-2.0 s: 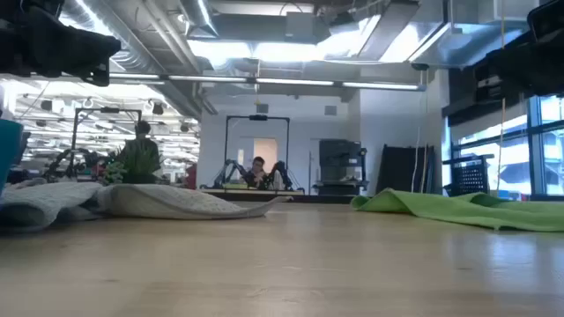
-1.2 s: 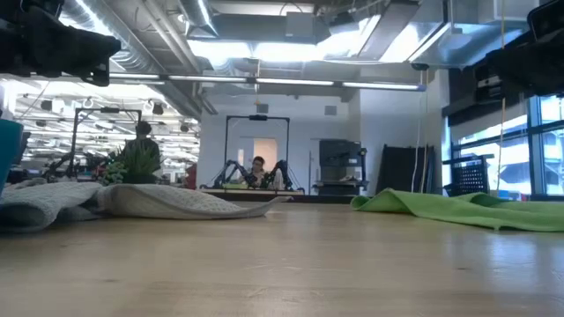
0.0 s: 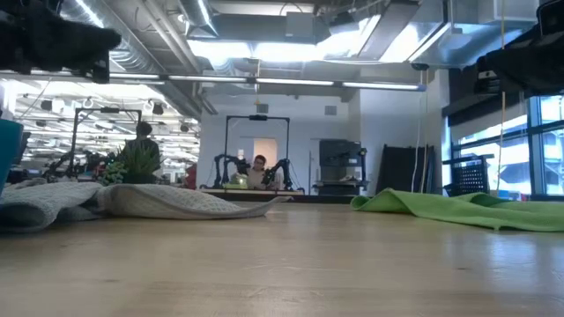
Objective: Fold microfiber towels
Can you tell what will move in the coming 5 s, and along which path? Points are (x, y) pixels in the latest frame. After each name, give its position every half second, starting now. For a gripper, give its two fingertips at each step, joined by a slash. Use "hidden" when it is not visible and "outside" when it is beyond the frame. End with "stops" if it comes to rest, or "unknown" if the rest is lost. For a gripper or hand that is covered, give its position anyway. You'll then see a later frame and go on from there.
gray waffle-weave towel: (130, 202) (130, 202) (130, 202) (130, 202) (130, 202) (130, 202) (130, 202) (130, 202) (130, 202) (136, 196) (144, 188)
robot's left gripper: (117, 33)/(114, 31) (131, 37)/(129, 35) (131, 61)/(130, 59) (144, 54)/(144, 54) (129, 107)/(129, 107) (127, 122)/(133, 120) (118, 160)/(126, 161) (127, 189)/(135, 191) (126, 202)/(133, 205) (131, 205)/(131, 205) (175, 154)/(175, 154)
robot's right gripper: (491, 59)/(488, 60) (491, 58)/(488, 59) (491, 54)/(488, 55) (490, 45)/(487, 46) (490, 45)/(487, 46) (484, 48)/(482, 49) (484, 44)/(482, 45) (484, 43)/(482, 44) (484, 43)/(482, 44) (484, 43)/(482, 44) (468, 37)/(466, 38)

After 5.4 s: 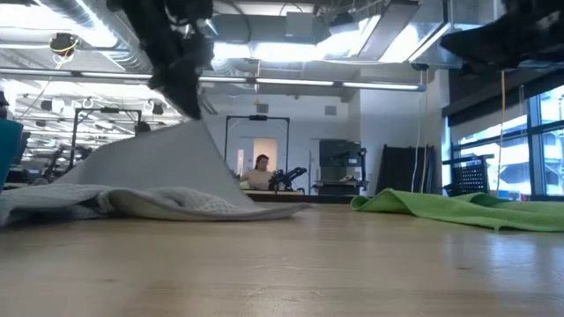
gray waffle-weave towel: (150, 182) (158, 177) (163, 173) (169, 169) (190, 160) (209, 142) (214, 141) (212, 138) (244, 105) (249, 95) (273, 113)
robot's left gripper: (200, 116)/(200, 116) (211, 98)/(211, 98) (211, 94)/(211, 94) (217, 77)/(217, 77) (229, 46)/(229, 46) (228, 8)/(228, 8) (221, 11)/(221, 11) (210, 21)/(210, 21) (205, 4)/(205, 4) (199, 1)/(199, 1) (196, 9)/(196, 9)
robot's right gripper: (437, 45)/(436, 46) (370, 77)/(370, 78) (302, 68)/(302, 70) (260, 109)/(264, 113) (240, 123)/(244, 127) (267, 155)/(269, 159) (297, 177)/(298, 180) (309, 173)/(309, 173) (323, 59)/(323, 59) (324, 37)/(324, 38) (333, 42)/(333, 42)

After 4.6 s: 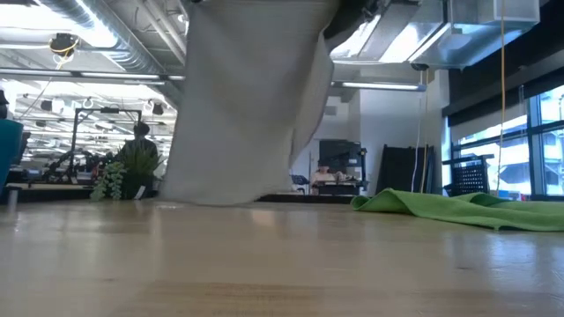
gray waffle-weave towel: (248, 95) (280, 118) (312, 141) (345, 145) (340, 146) (340, 146) (339, 146) stops
robot's left gripper: (196, 3)/(196, 3) (196, 7)/(196, 7) (193, 16)/(193, 16) (206, 37)/(206, 37) (234, 54)/(234, 54) (248, 38)/(248, 38) (271, 20)/(270, 18) (299, 80)/(298, 78) (266, 67)/(268, 64) (287, 115)/(292, 109) (287, 158)/(292, 150)
robot's right gripper: (326, 39)/(326, 39) (332, 42)/(332, 43) (340, 57)/(340, 57) (333, 51)/(333, 51) (333, 51)/(333, 51) (333, 51)/(333, 51) (332, 50)/(332, 50) (332, 50)/(332, 51) (332, 51)/(332, 51) (330, 48)/(330, 48) (329, 47)/(329, 47)

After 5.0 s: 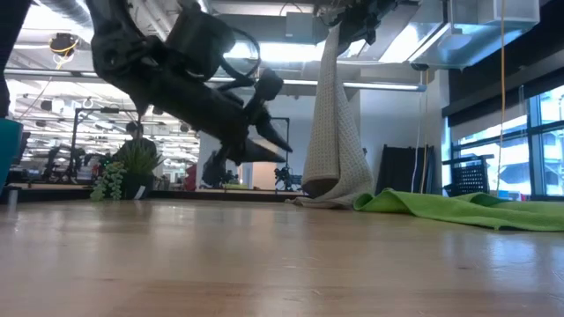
gray waffle-weave towel: (336, 144) (333, 144) (332, 144) (331, 143) (328, 142) (324, 140) stops
robot's left gripper: (287, 158)/(292, 150) (314, 131)/(319, 129) (321, 137)/(327, 137) (330, 120)/(336, 122) (325, 120)/(331, 122) (313, 122)/(320, 123) (298, 122)/(304, 124) (287, 139)/(293, 142) (302, 152)/(308, 154) (310, 150)/(315, 153) (294, 148)/(299, 151)

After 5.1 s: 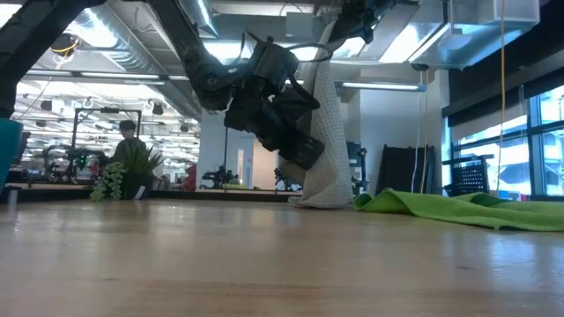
robot's left gripper: (293, 148)/(298, 151) (297, 141)/(297, 141) (285, 113)/(285, 113) (262, 65)/(262, 65) (286, 57)/(286, 57) (295, 41)/(295, 41) (308, 64)/(311, 66) (330, 71)/(336, 72) (321, 79)/(328, 80) (319, 81)/(325, 83) (315, 86)/(322, 87)

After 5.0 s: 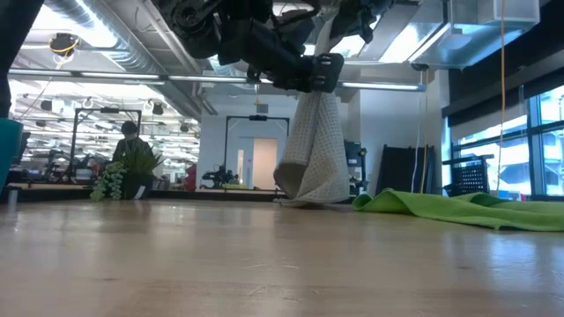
gray waffle-weave towel: (316, 136) (315, 133) (313, 130) (308, 129) (302, 128) (305, 131) (305, 131) (305, 131) (306, 132) (308, 132) (297, 124)
robot's left gripper: (315, 86)/(322, 87) (320, 87)/(327, 88) (316, 90)/(322, 90) (304, 98)/(310, 100) (293, 111)/(299, 113) (286, 123)/(292, 127) (286, 137)/(291, 140) (285, 140)/(288, 141) (286, 128)/(286, 128) (267, 95)/(267, 95) (252, 74)/(252, 74)

